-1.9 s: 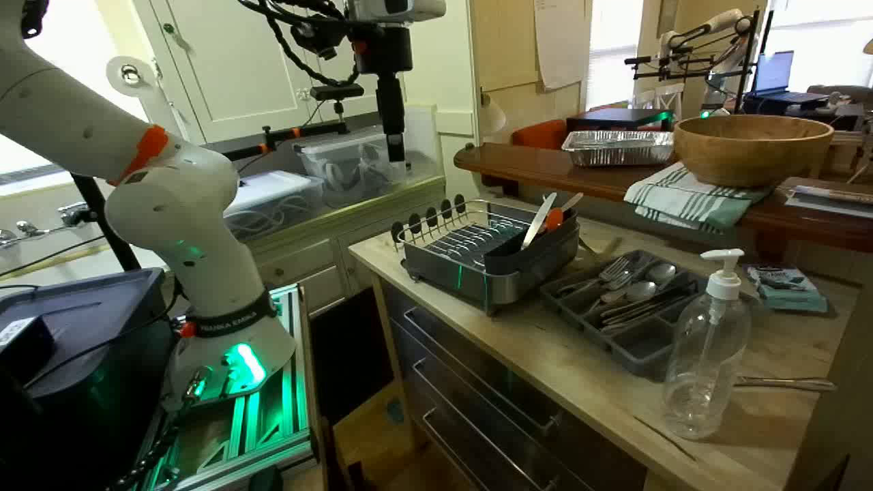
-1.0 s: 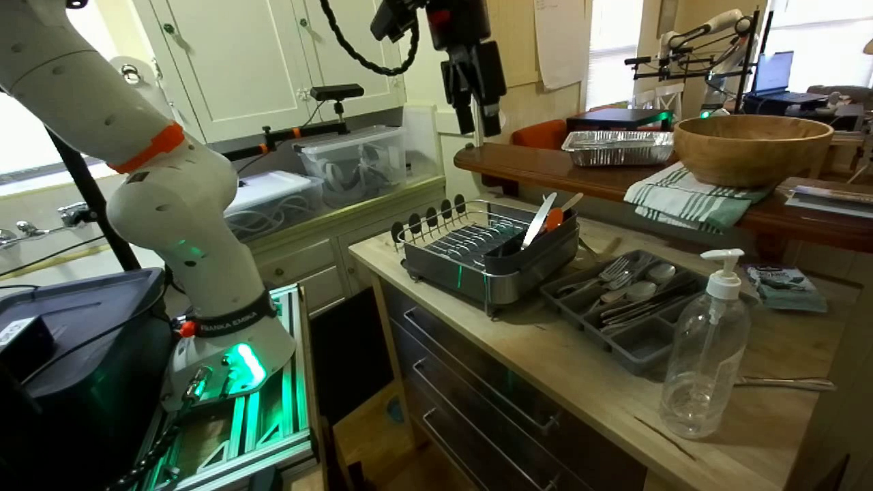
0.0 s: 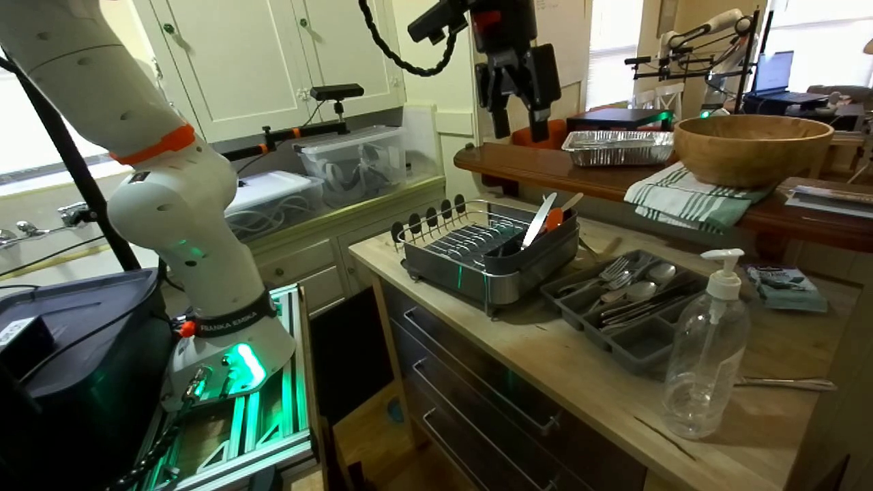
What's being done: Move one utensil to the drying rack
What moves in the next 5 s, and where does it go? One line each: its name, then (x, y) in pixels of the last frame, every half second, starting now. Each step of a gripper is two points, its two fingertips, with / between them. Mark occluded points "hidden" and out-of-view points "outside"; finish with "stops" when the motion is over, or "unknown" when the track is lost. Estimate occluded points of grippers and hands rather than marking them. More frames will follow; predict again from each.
gripper: (540, 141)/(504, 139) (621, 174)/(561, 171) (646, 211)/(584, 204) (650, 208)/(587, 202) (622, 235)/(571, 222) (604, 285)/(566, 264) (623, 293)/(588, 272) (635, 296)/(597, 276) (646, 302)/(607, 282) (647, 303)/(608, 283) (643, 308)/(618, 294)

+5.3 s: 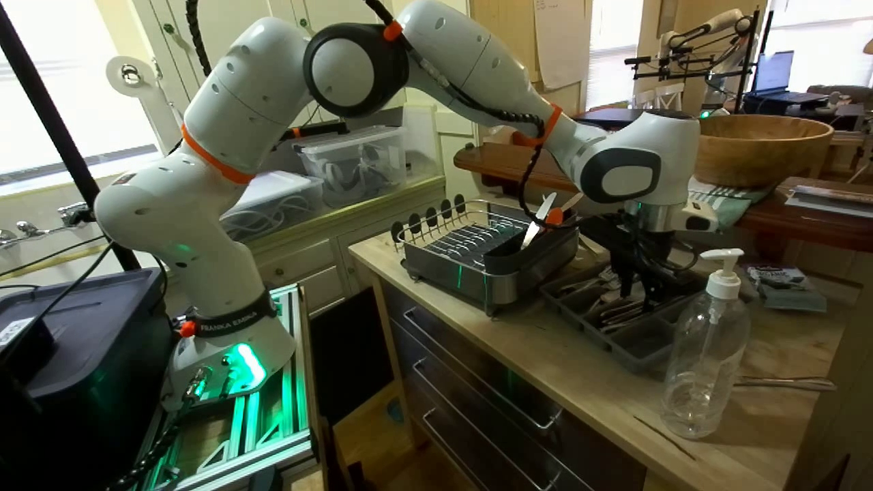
gripper: (647, 313)/(625, 298) (649, 317)/(631, 303) (636, 309)/(630, 303) (632, 306)/(626, 301) (632, 272)/(626, 268) (624, 257)/(618, 253) (604, 267)/(597, 263) (622, 287)/(596, 271) (645, 285)/(606, 265) (645, 285)/(607, 266) (647, 297)/(612, 278)

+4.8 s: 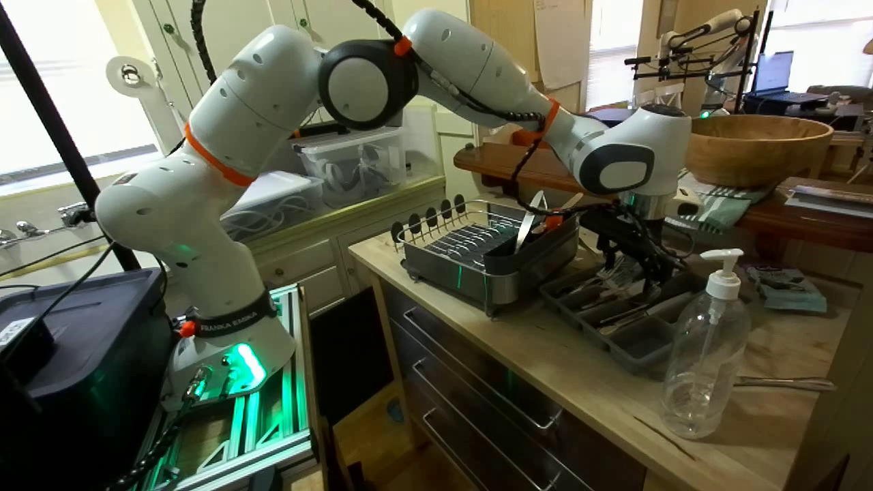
metal spoon: (628, 292) (628, 292) (625, 291) (625, 286) (627, 274) (628, 255) (623, 229) (620, 200) (612, 179) (607, 177) (590, 175)
gripper: (646, 291)/(610, 272) (645, 303)/(611, 284) (638, 297)/(625, 290) (637, 288)/(631, 284) (642, 262)/(637, 260) (644, 237)/(638, 235) (636, 211)/(630, 209) (635, 178)/(629, 176) (622, 155)/(616, 154) (620, 155)/(614, 154) (610, 150)/(604, 149)

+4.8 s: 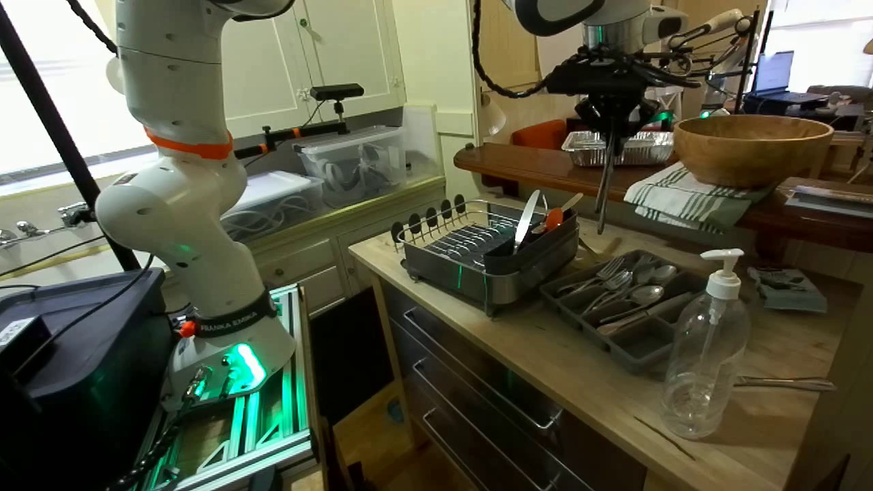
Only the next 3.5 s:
metal spoon: (606, 179) (567, 169) (527, 170) (507, 183) (506, 200) (513, 214) (519, 221) (524, 223)
gripper: (618, 155)/(612, 154) (585, 141)/(578, 141) (535, 139)/(529, 139) (510, 152)/(504, 152) (511, 170)/(506, 169) (521, 184)/(516, 183) (526, 205)/(520, 204) (541, 211)/(522, 207)

